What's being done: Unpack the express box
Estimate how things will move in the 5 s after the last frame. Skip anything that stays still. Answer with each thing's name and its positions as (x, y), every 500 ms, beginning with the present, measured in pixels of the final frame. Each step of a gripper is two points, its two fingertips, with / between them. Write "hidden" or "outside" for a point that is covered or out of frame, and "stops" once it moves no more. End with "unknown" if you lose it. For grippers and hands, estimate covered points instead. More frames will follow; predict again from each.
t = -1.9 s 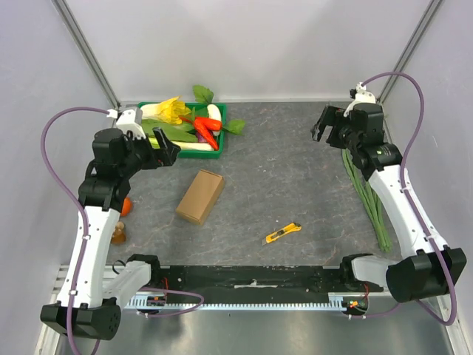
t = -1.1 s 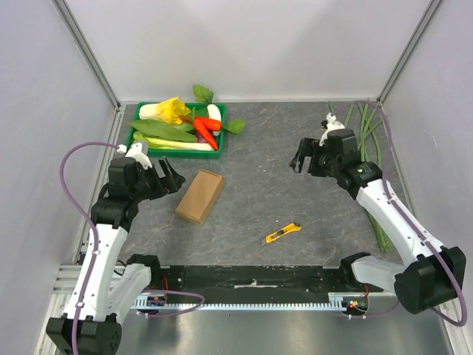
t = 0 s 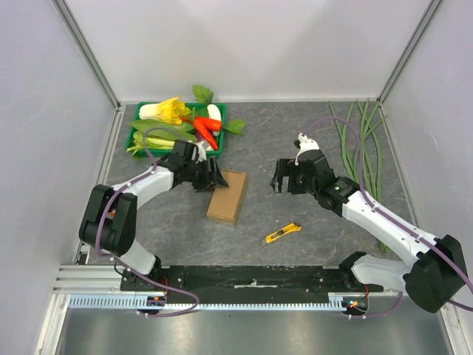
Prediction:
brown cardboard box: (227, 197) (236, 196) (236, 196) (235, 196) (236, 196) (242, 198) (249, 200) (242, 196) stops
robot's left gripper: (215, 189)/(227, 186) (204, 178)/(219, 176) (212, 216)/(216, 215) (212, 222)/(216, 221) (213, 226)/(217, 224) (216, 223)/(220, 221) (218, 201)/(223, 200) (216, 171)/(226, 167) (183, 154)/(204, 148) (167, 176)/(189, 168) (176, 181)/(196, 174)
robot's right gripper: (272, 183)/(295, 182) (260, 164)/(277, 163) (256, 172)/(260, 171) (256, 173)/(263, 173) (249, 158)/(256, 158) (257, 176)/(264, 174) (275, 195)/(283, 193) (267, 198)/(289, 193) (245, 188)/(265, 173) (236, 203)/(251, 186) (234, 199)/(248, 183)

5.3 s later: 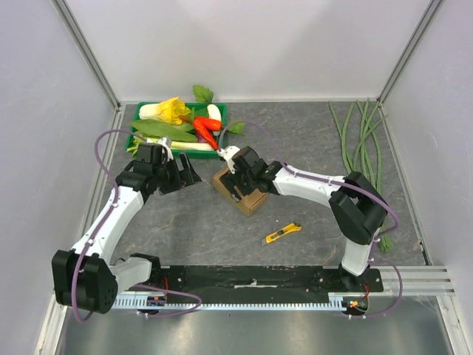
brown cardboard box: (240, 191) (240, 182) (243, 180) (243, 180) (243, 180) (240, 183) (226, 195) (230, 193) (239, 192) stops
robot's left gripper: (181, 187)/(200, 180) (197, 195)/(213, 186) (203, 189)/(216, 180) (195, 182)/(211, 173) (190, 182)/(206, 173) (190, 184)/(206, 175) (189, 188)/(206, 180) (184, 191)/(202, 182) (174, 190)/(195, 182) (183, 191)/(201, 184) (189, 199)/(205, 192)
robot's right gripper: (233, 195)/(247, 182) (235, 181)/(247, 178) (240, 175)/(251, 179) (240, 153)/(258, 151) (236, 180)/(256, 170) (234, 186)/(246, 181) (219, 193)/(234, 194) (235, 187)/(256, 187) (258, 180)/(282, 180) (283, 208)/(304, 211) (279, 220)/(291, 227)

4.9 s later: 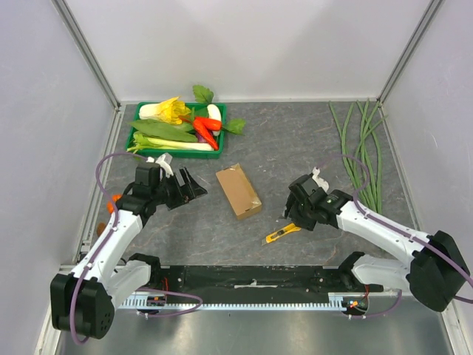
yellow utility knife: (282, 233) (282, 233) (282, 232) (282, 232) (281, 231) (273, 208) (268, 191) (267, 180) (265, 155) (266, 157) (265, 162)
robot's left gripper: (189, 199)/(206, 191) (184, 196)/(201, 188) (183, 196)/(201, 188) (184, 197)/(201, 188) (189, 195)/(206, 188) (233, 206)/(245, 207) (254, 206)/(264, 207) (263, 199)/(263, 199) (258, 173)/(258, 173) (257, 179)/(257, 179) (255, 181)/(255, 181)
robot's right gripper: (280, 217)/(296, 224) (279, 220)/(290, 229) (278, 224)/(288, 233) (279, 229)/(285, 234) (282, 227)/(284, 229) (271, 197)/(273, 200) (266, 191)/(269, 193) (256, 180)/(274, 194) (266, 144)/(283, 143) (259, 153)/(267, 144) (258, 159)/(262, 153)

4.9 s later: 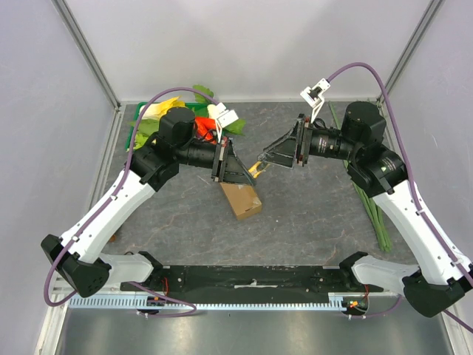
brown cardboard box: (239, 192) (239, 192) (239, 192) (239, 192) (239, 192) (239, 192) (239, 192) (240, 191) (244, 183) (245, 187) (245, 189)
yellow utility knife: (265, 162) (265, 161) (265, 156) (265, 153) (264, 156) (272, 156) (274, 159) (269, 166) (263, 166) stops
robot's left gripper: (256, 182)/(256, 182) (254, 180)/(254, 180) (255, 175)/(255, 175) (256, 175)/(256, 175) (255, 178)/(255, 178) (240, 162)/(250, 164) (216, 190)/(234, 184) (224, 196)/(239, 188) (229, 184)/(241, 178) (229, 186)/(242, 184) (228, 187)/(245, 182)
robot's right gripper: (259, 157)/(263, 151) (258, 163)/(261, 156) (256, 164)/(259, 160) (255, 160)/(258, 157) (256, 159)/(256, 159) (266, 155)/(267, 154) (272, 155)/(273, 155) (265, 163)/(267, 162) (258, 163)/(259, 162) (265, 166)/(266, 166) (261, 169)/(262, 168)

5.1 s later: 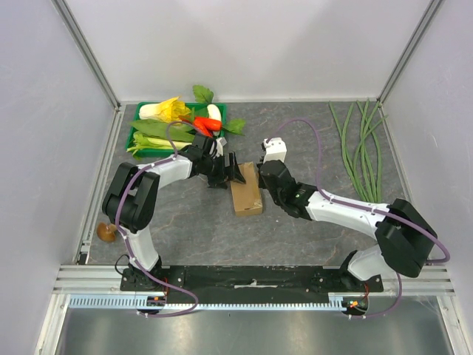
yellow utility knife: (263, 170) (261, 169) (260, 168) (258, 167) (257, 167) (257, 167) (257, 168) (256, 169) (256, 169) (258, 172) (263, 180)
robot's right gripper: (261, 168)/(262, 168) (258, 163)/(259, 163) (258, 163)/(260, 162) (259, 162)/(260, 162) (259, 164)/(260, 163) (259, 164)/(260, 164) (258, 164)/(260, 164) (258, 167)/(259, 167) (257, 168)/(258, 168) (260, 173)/(261, 173) (263, 182)/(265, 181)

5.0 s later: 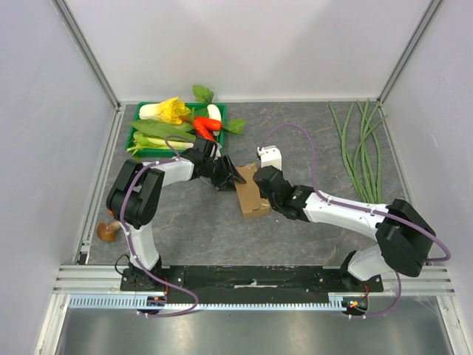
yellow utility knife: (262, 180) (268, 190) (269, 195) (271, 201) (270, 196) (268, 178) (262, 185) (263, 187) (265, 176) (269, 159) (270, 164)
robot's left gripper: (236, 188)/(244, 182) (236, 188)/(243, 182) (236, 188)/(242, 182) (236, 189)/(242, 183) (236, 187)/(241, 182) (231, 187)/(242, 180) (221, 181)/(232, 176) (232, 175)/(241, 172) (221, 169)/(227, 167) (217, 207)/(219, 207) (223, 204)/(223, 204)
robot's right gripper: (263, 182)/(265, 181) (266, 190)/(268, 189) (267, 194)/(268, 194) (268, 199)/(269, 198) (268, 191)/(269, 191) (267, 172)/(268, 171) (260, 187)/(262, 186) (253, 197)/(255, 196) (267, 161)/(268, 161) (264, 156)/(266, 156) (264, 163)/(265, 162)

